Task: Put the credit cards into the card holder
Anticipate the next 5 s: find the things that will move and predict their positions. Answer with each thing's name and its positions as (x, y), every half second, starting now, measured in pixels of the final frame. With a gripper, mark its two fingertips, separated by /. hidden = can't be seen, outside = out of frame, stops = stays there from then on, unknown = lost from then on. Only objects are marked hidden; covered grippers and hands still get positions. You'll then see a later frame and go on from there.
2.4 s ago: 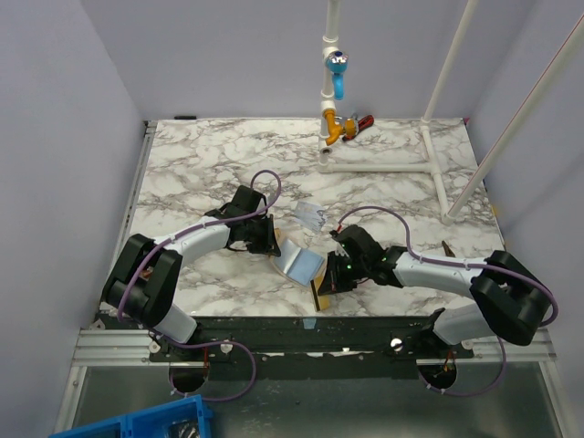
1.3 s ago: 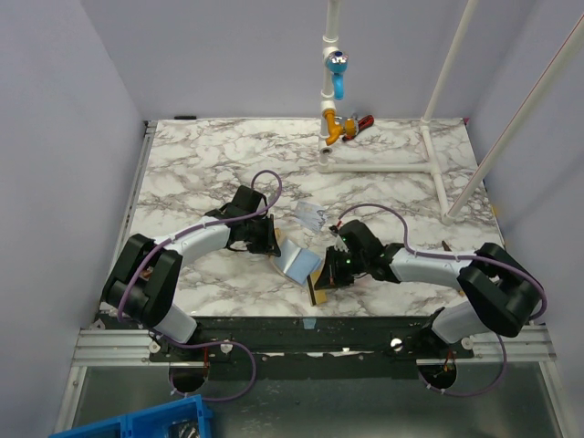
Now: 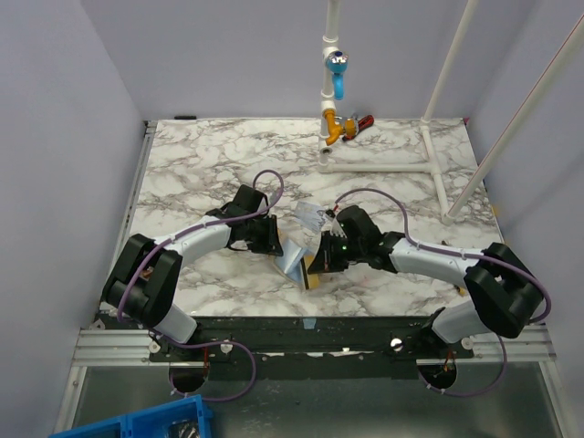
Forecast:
gold card with black stripe: (310, 272) (306, 272) (301, 271) (308, 278) (317, 278) (318, 268) (317, 264) (316, 266) (321, 264) (324, 261) (327, 258)
tan card holder with blue sleeves: (296, 262) (295, 261) (295, 261) (298, 265) (304, 269) (310, 262) (314, 263) (316, 265) (316, 263) (316, 262) (320, 260)
robot's left gripper: (279, 253)/(283, 253) (272, 249)/(285, 248) (277, 245)/(281, 244) (281, 250)/(282, 250) (282, 262)/(282, 262) (282, 264)/(287, 266) (292, 267)/(296, 268) (297, 238)/(309, 248) (284, 228)/(288, 260) (296, 246)/(286, 269) (302, 254)/(287, 271)
robot's right gripper: (309, 271)/(309, 271) (303, 271)/(303, 271) (299, 271)/(299, 271) (307, 278)/(307, 278) (318, 277)/(318, 277) (318, 267)/(318, 267) (314, 260)/(314, 260) (315, 266)/(315, 266) (317, 261)/(317, 261) (321, 258)/(321, 258) (325, 256)/(325, 256)

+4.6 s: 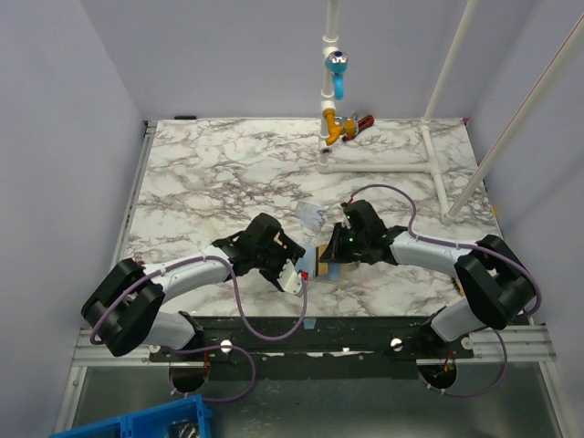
gold card with black stripe: (324, 261) (328, 257) (326, 250) (320, 245) (319, 250) (323, 255) (325, 258) (328, 261) (329, 260) (329, 257) (326, 260)
robot's left gripper: (299, 248)/(288, 269) (303, 256)/(288, 273) (302, 266)/(296, 272) (302, 244)/(293, 257) (302, 255)/(293, 265) (300, 267)/(290, 276) (297, 270)/(290, 276) (296, 271)/(291, 275) (297, 275)/(293, 277) stops
robot's right gripper: (321, 259)/(321, 259) (326, 255)/(326, 255) (323, 248)/(323, 248) (318, 244)/(318, 244) (317, 248)/(317, 248) (320, 254)/(322, 255) (325, 256)/(325, 256) (330, 260)/(330, 260) (331, 257)/(331, 257) (330, 256)/(330, 256) (327, 260)/(327, 260)

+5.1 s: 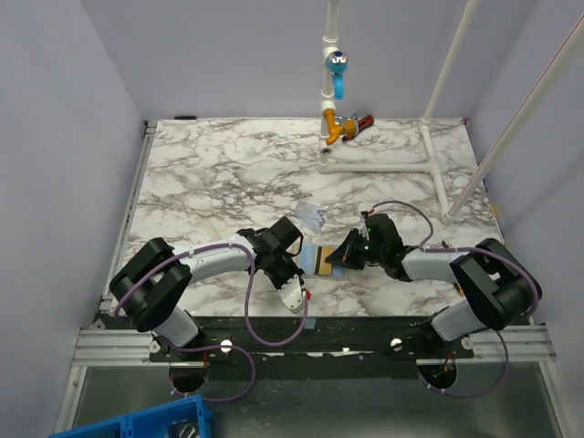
robot's left gripper: (296, 278)/(295, 279) (300, 266)/(300, 267) (300, 255)/(300, 256) (296, 263)/(295, 263) (294, 264)/(294, 264) (294, 264)/(293, 264) (289, 267)/(288, 268) (287, 269)/(286, 270) (287, 269)/(287, 270) (298, 266)/(297, 266) (299, 272)/(299, 272)
robot's right gripper: (326, 260)/(326, 260) (324, 262)/(324, 262) (324, 262)/(324, 262) (323, 261)/(323, 261) (321, 262)/(321, 262) (318, 261)/(318, 261) (318, 261)/(318, 261) (308, 257)/(317, 260) (315, 260)/(329, 262) (312, 260)/(326, 264) (310, 263)/(322, 267)

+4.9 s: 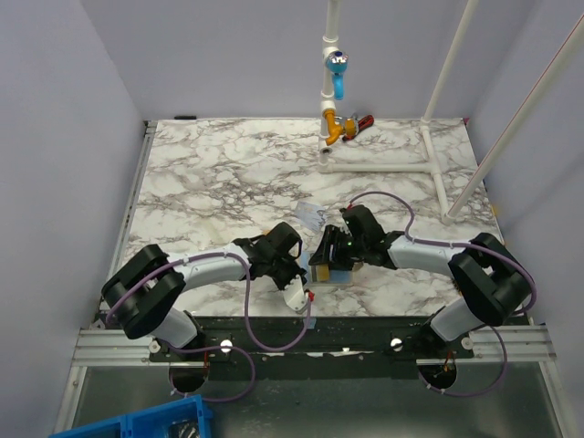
robot's left gripper: (299, 272)/(299, 272) (297, 275)/(296, 275) (297, 273)/(296, 274) (297, 273)/(297, 273) (297, 273)/(297, 274) (297, 273)/(297, 274) (297, 272)/(297, 272) (294, 269)/(293, 269) (291, 209)/(291, 210) (293, 199)/(294, 200) (295, 203)/(298, 204)
robot's right gripper: (310, 263)/(323, 267) (309, 264)/(323, 268) (314, 265)/(328, 269) (310, 269)/(322, 271) (308, 266)/(319, 268) (322, 264)/(323, 264) (320, 269)/(320, 269) (319, 269)/(320, 270) (326, 219)/(334, 221) (326, 207)/(331, 208) (322, 202)/(326, 203)

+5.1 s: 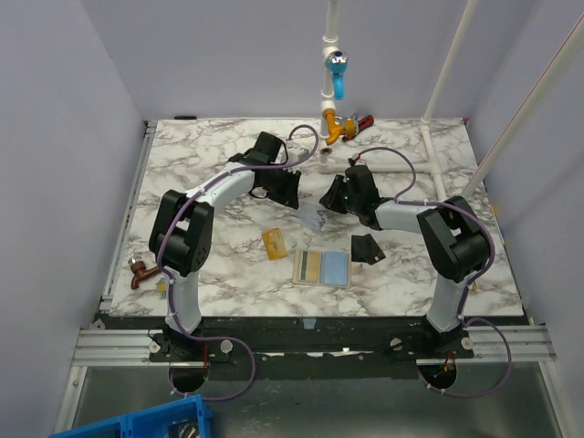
robot's left gripper: (295, 205)/(297, 206) (293, 205)/(298, 206) (291, 205)/(298, 206) (290, 210)/(298, 210) (289, 213)/(300, 211) (291, 210)/(302, 208) (296, 210)/(309, 208) (295, 210)/(309, 210) (285, 205)/(289, 210) (279, 205)/(281, 212) (282, 195)/(282, 205)
robot's right gripper: (321, 201)/(326, 202) (321, 203)/(324, 204) (322, 206)/(322, 206) (322, 207)/(322, 207) (322, 208)/(322, 208) (321, 211)/(321, 211) (320, 212)/(320, 212) (320, 212)/(320, 212) (322, 214)/(322, 214) (330, 215)/(330, 215) (321, 200)/(321, 201)

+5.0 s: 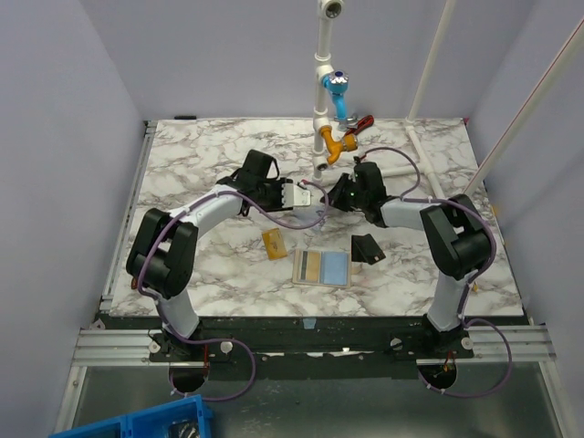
silver credit cards: (309, 216) (309, 216) (309, 216) (309, 216) (314, 221) (320, 226) (324, 229) stops
robot's left gripper: (281, 195)/(282, 205) (273, 198)/(272, 211) (290, 194)/(284, 208) (289, 202)/(281, 213) (279, 206)/(272, 217) (280, 209)/(272, 220) (290, 200)/(283, 210) (300, 203)/(295, 209) (319, 210)/(316, 213) (319, 218)/(315, 221) (320, 228)/(316, 231)
robot's right gripper: (321, 200)/(321, 200) (306, 183)/(306, 183) (316, 196)/(317, 196) (297, 195)/(301, 196) (296, 207)/(300, 207) (305, 215)/(308, 215) (309, 217)/(312, 217) (342, 203)/(346, 204) (341, 219)/(344, 220) (340, 223)/(343, 224) (348, 219)/(350, 220)

